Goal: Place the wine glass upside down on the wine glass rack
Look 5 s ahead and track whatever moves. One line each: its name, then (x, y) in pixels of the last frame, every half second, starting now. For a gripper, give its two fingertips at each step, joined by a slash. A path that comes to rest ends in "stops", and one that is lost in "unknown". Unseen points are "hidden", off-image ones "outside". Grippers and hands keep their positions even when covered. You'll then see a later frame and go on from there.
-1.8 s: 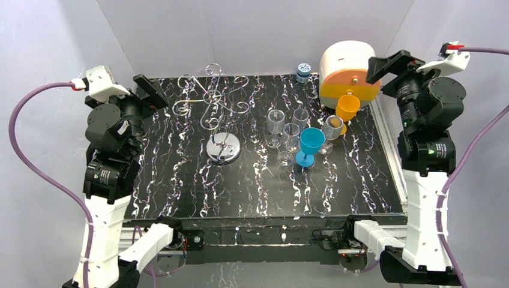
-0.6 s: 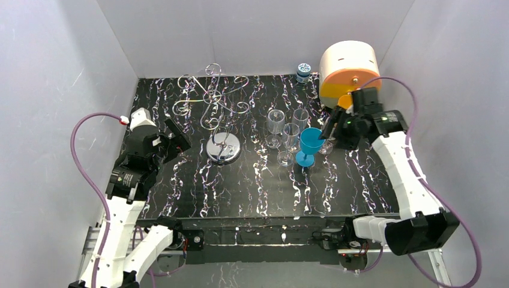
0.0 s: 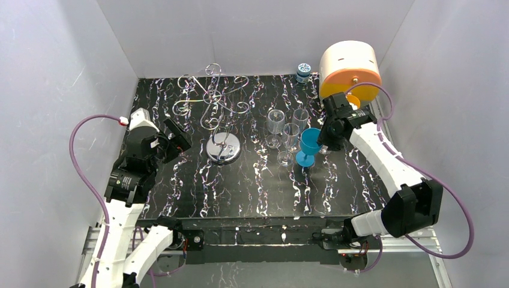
blue plastic wine glass: (309, 146) (321, 130) (332, 114) (331, 92) (303, 66) (295, 52) (288, 52) (281, 54) (277, 57) (275, 60) (265, 78)
robot's left gripper: (169, 148)/(189, 135) (173, 150)/(193, 136) (176, 156)/(194, 139) (176, 157)/(193, 138) (167, 110)/(182, 89) (212, 68)/(220, 47) (258, 66)/(267, 45) (265, 48)/(266, 30) (271, 42)/(271, 32) (267, 36)/(267, 34) (262, 41)/(262, 39)
robot's right gripper: (320, 145)/(328, 148) (323, 146)/(323, 146) (331, 153)/(331, 153) (353, 121)/(353, 121) (340, 85)/(340, 85) (318, 62)/(318, 62) (314, 52)/(314, 52) (302, 54)/(302, 54) (298, 55)/(298, 55) (299, 55)/(299, 55) (295, 73)/(308, 69)

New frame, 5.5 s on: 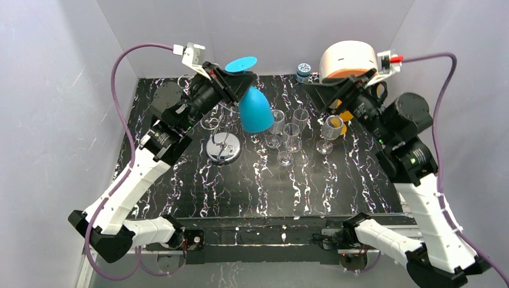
blue plastic wine glass: (252, 100) (254, 111) (257, 114) (264, 110) (274, 103) (281, 90) (273, 83) (256, 81) (240, 86) (239, 91) (245, 93)
robot's left gripper: (255, 74)/(256, 74) (266, 95)/(267, 97) (271, 97)/(272, 100) (263, 94)/(271, 108) (245, 90)/(263, 107) (194, 89)/(223, 90) (165, 105)/(196, 104) (168, 103)/(200, 102) (175, 102)/(206, 103) (179, 106)/(209, 105) (181, 108)/(211, 105)
robot's right gripper: (303, 83)/(321, 79) (276, 79)/(282, 88) (270, 85)/(271, 89) (271, 86)/(271, 86) (286, 79)/(286, 79) (286, 67)/(286, 67) (272, 62)/(272, 62) (246, 63)/(246, 63) (236, 68)/(236, 68) (239, 71)/(239, 71) (247, 76)/(247, 76)

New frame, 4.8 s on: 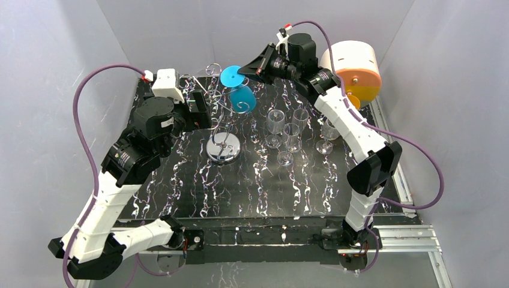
blue plastic wine glass: (240, 92) (251, 94) (248, 89) (249, 93) (245, 98) (246, 97) (245, 98) stops
robot's left gripper: (180, 108)/(210, 106) (182, 108)/(211, 105) (182, 111)/(211, 107) (183, 112)/(211, 107) (175, 108)/(205, 103) (177, 110)/(206, 105) (189, 115)/(215, 113) (211, 103)/(236, 104) (206, 99)/(231, 95) (210, 97)/(235, 93) (209, 97)/(234, 92)
robot's right gripper: (239, 72)/(239, 72) (250, 74)/(250, 74) (247, 69)/(247, 69) (244, 72)/(245, 73) (242, 68)/(250, 75) (249, 67)/(259, 77) (297, 82)/(311, 91) (303, 114)/(320, 121) (306, 117)/(315, 120) (308, 115)/(311, 116) (310, 117)/(310, 117)

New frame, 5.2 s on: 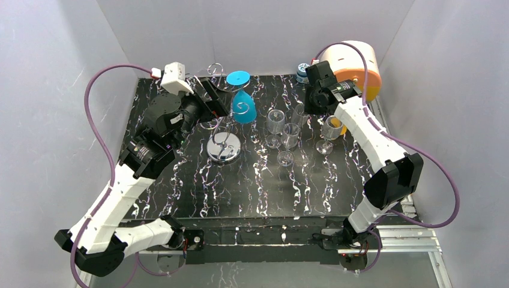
clear champagne flute: (297, 123) (303, 113) (315, 93) (316, 73) (313, 57) (306, 53) (302, 54) (298, 53) (291, 54) (279, 65) (261, 93)
robot's left gripper: (208, 98)/(232, 92) (221, 95)/(244, 90) (247, 82)/(266, 73) (279, 76)/(290, 60) (293, 60)/(296, 42) (299, 48)/(298, 37) (293, 37)/(292, 34) (291, 34)/(290, 31) (284, 32)/(284, 29) (266, 52)/(267, 50) (272, 91)/(273, 92)
robot's right gripper: (309, 112)/(309, 112) (320, 104)/(320, 104) (337, 88)/(337, 88) (342, 72)/(342, 72) (342, 59)/(342, 59) (334, 57)/(334, 57) (329, 61)/(329, 61) (325, 63)/(336, 63) (339, 77)/(355, 76) (352, 67)/(369, 71) (322, 67)/(338, 71)

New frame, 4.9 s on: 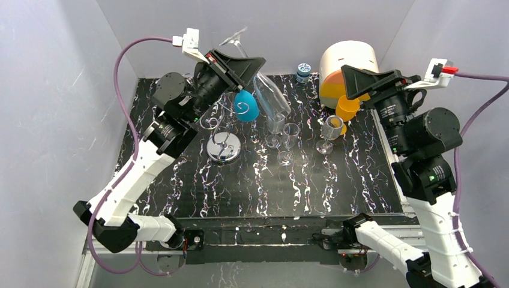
clear champagne flute: (263, 82) (255, 120) (253, 133) (254, 134) (254, 135) (254, 136) (255, 135) (258, 134) (266, 127) (259, 125) (250, 121)
robot's left gripper: (263, 60)/(265, 59) (268, 108)/(270, 110) (266, 121)/(267, 123) (268, 123)/(269, 126) (268, 126)/(270, 128) (268, 127)/(269, 129) (267, 125)/(269, 129) (252, 118)/(265, 132) (218, 111)/(238, 125) (203, 100)/(225, 109) (197, 99)/(220, 104)
robot's right gripper: (343, 64)/(360, 69) (308, 73)/(320, 77) (286, 87)/(290, 98) (271, 98)/(275, 108) (268, 104)/(269, 106) (266, 106)/(266, 109) (265, 105)/(265, 105) (266, 105)/(266, 105) (272, 97)/(272, 97) (260, 98)/(260, 98) (249, 92)/(249, 92)

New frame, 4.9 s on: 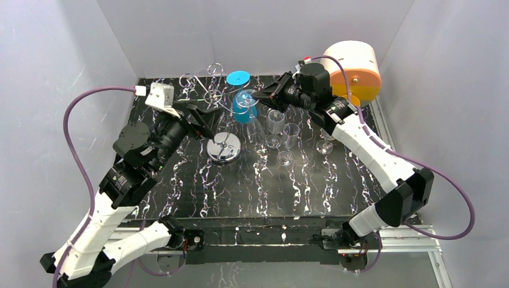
clear champagne flute: (252, 122) (243, 120) (238, 119) (240, 120) (245, 121) (249, 123) (246, 124) (242, 127) (243, 127) (246, 124) (238, 126)
robot's left gripper: (200, 101)/(223, 107) (195, 100)/(218, 103) (189, 99)/(213, 98) (193, 99)/(217, 97) (193, 99)/(216, 96) (194, 99)/(216, 96) (193, 100)/(216, 97) (194, 103)/(217, 100) (201, 104)/(224, 107) (198, 116)/(218, 121) (188, 143)/(209, 143)
robot's right gripper: (253, 96)/(253, 96) (242, 92)/(242, 92) (237, 96)/(237, 96) (237, 98)/(237, 98) (246, 97)/(246, 97) (247, 99)/(247, 99) (243, 96)/(245, 99) (243, 90)/(251, 101) (262, 93)/(272, 104) (284, 100)/(297, 110) (298, 124)/(314, 133)

